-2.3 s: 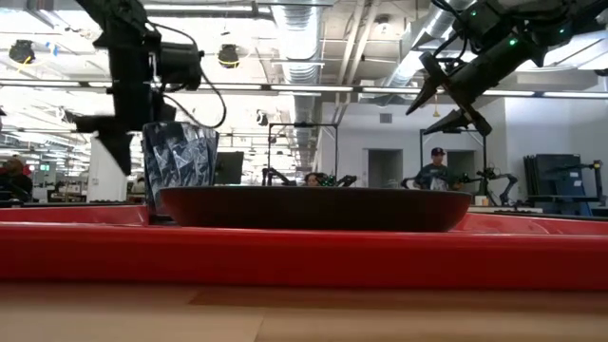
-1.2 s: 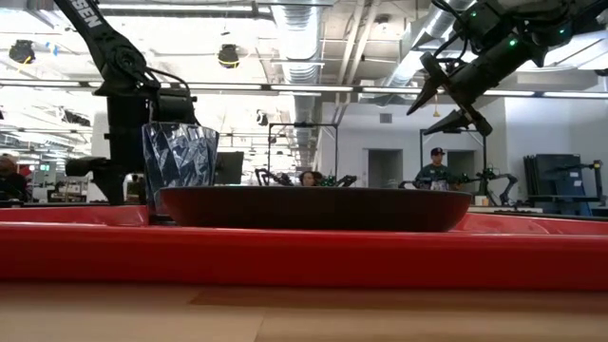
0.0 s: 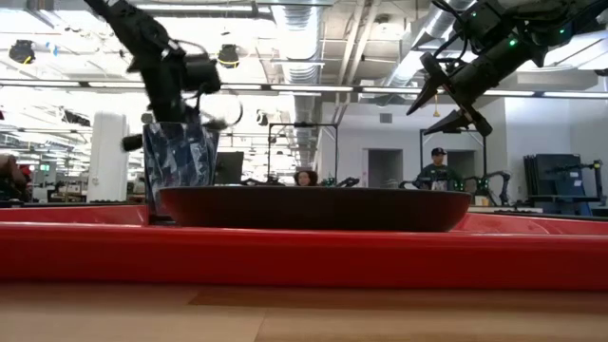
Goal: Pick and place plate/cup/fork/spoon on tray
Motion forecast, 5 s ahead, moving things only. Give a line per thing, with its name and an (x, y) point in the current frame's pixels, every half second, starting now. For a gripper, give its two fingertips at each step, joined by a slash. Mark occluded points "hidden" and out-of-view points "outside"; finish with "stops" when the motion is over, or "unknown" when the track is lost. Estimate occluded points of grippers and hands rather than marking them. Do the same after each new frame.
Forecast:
red-handled fork: hidden (254, 78) (304, 42) (334, 75) (352, 76) (357, 79) (365, 87) (430, 91) (519, 111) (542, 174) (543, 208)
robot's left gripper: (187, 178)/(190, 178) (260, 79)/(263, 77) (309, 45)/(312, 42) (354, 77)/(357, 73) (362, 78)/(366, 74) (361, 80)/(364, 77) (361, 82)/(365, 77) (340, 53)/(352, 30) (305, 7)/outside (300, 12)/outside (300, 13)/outside
robot's right gripper: (407, 113)/(424, 133) (407, 113)/(424, 133) (406, 116)/(424, 136) (386, 61)/(396, 90) (371, 71)/(382, 99) (363, 75)/(370, 93) (368, 83)/(369, 84) (407, 96)/(407, 96) (466, 133)/(466, 133) (484, 178)/(484, 178) (483, 217)/(484, 217)

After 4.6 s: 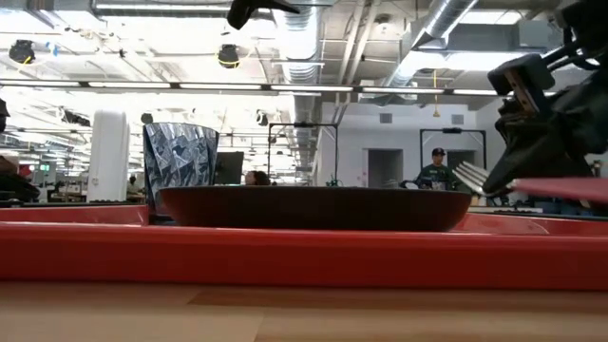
red-handled fork: (546, 186) (543, 213) (543, 218) (545, 221) (547, 224) (550, 226) (508, 225) (496, 224) stops
dark round plate: (314, 208) (314, 208) (314, 208) (314, 208) (317, 208) (329, 209) stops
red tray: (304, 247) (304, 247) (304, 247) (304, 247) (306, 247) (316, 248) stops
robot's right gripper: (486, 187)/(486, 188) (481, 218)/(482, 219) (483, 216)/(489, 222) (486, 221)/(493, 228) (483, 216)/(498, 234) (489, 212)/(505, 231) (494, 201)/(510, 217) (485, 178)/(499, 192) (481, 186)/(493, 199) (480, 191)/(481, 192) (471, 198)/(471, 198)

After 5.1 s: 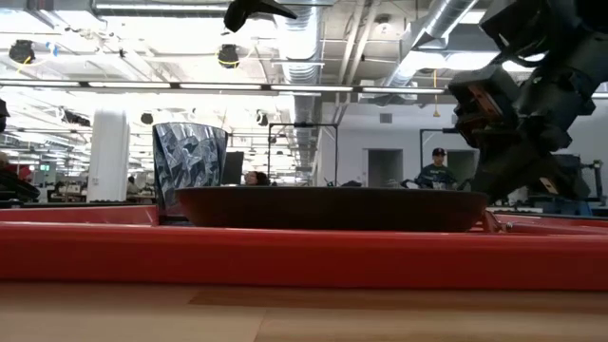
robot's left gripper: (297, 17)/outside (296, 18)/outside (296, 18)/outside (296, 19)/outside (292, 53)/(306, 35) (306, 95)/(322, 79) (301, 107)/(317, 93) (303, 122)/(319, 109) (352, 177)/(369, 163) (363, 165)/(382, 151) (316, 49)/(331, 32)
robot's right gripper: (472, 202)/(473, 203) (476, 209)/(477, 209) (485, 216)/(486, 217) (458, 190)/(460, 193) (426, 165)/(434, 172) (409, 179)/(424, 186) (375, 201)/(389, 204) (394, 177)/(405, 179) (418, 147)/(430, 149) (433, 142)/(442, 143) (391, 188)/(403, 191)

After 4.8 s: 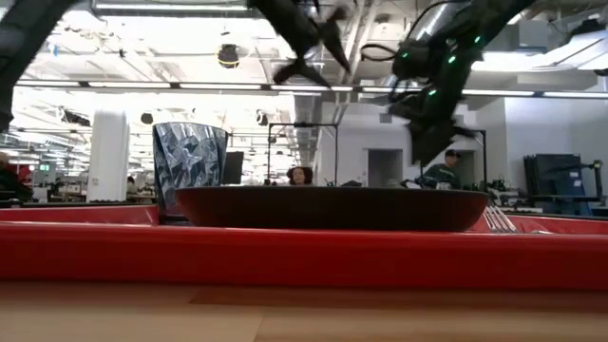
red-handled spoon: hidden hidden hidden hidden hidden (361, 91) (367, 91) (412, 99) (500, 135) (526, 179) (518, 215)
robot's left gripper: (334, 92)/(350, 77) (298, 26)/(312, 9) (291, 31)/(306, 16) (287, 36)/(301, 22) (271, 41)/(286, 28) (308, 68)/(318, 47) (337, 80)/(346, 56) (340, 65)/(347, 42) (324, 45)/(329, 22) (305, 46)/(308, 26) (302, 49)/(305, 29)
robot's right gripper: (413, 164)/(423, 166) (374, 211)/(392, 213) (369, 227)/(382, 227) (374, 224)/(375, 224) (367, 171)/(367, 171) (361, 94)/(361, 95) (352, 91)/(353, 92) (412, 94)/(413, 94) (496, 129)/(498, 129) (516, 195)/(518, 195) (488, 207)/(490, 207)

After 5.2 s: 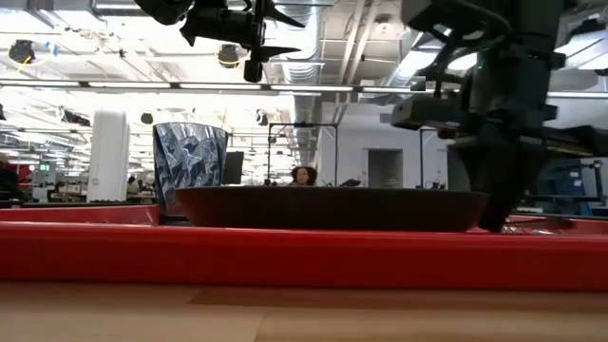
red-handled spoon: (516, 225) hidden hidden hidden (475, 233) stops
robot's left gripper: (302, 49)/(305, 29) (302, 50)/(305, 30) (302, 50)/(305, 30) (302, 50)/(305, 30) (300, 42)/(303, 22) (254, 2)/outside outside (179, 34)/(186, 25) (154, 71)/(161, 61) (150, 84)/(156, 73) (151, 84)/(157, 74)
robot's right gripper: (490, 220)/(492, 221) (491, 230)/(495, 230) (498, 231)/(507, 232) (496, 230)/(509, 232) (508, 183)/(519, 184) (431, 90)/(436, 94) (419, 33)/(422, 36) (430, 64)/(432, 68) (452, 56)/(454, 61) (447, 86)/(448, 91) (468, 66)/(468, 71)

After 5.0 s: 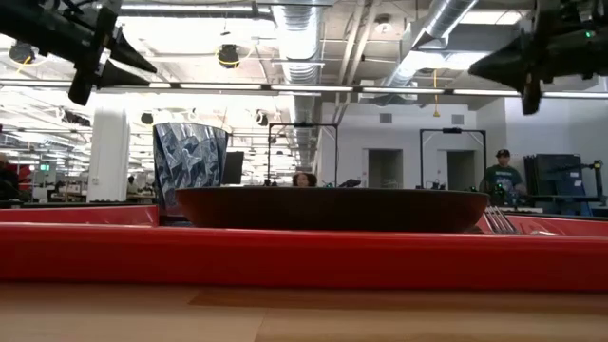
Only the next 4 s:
robot's left gripper: (151, 84)/(157, 74) (151, 118)/(157, 108) (149, 138)/(156, 130) stops
robot's right gripper: (468, 66)/(468, 71) (469, 109)/(470, 114) (463, 115)/(465, 119) stops

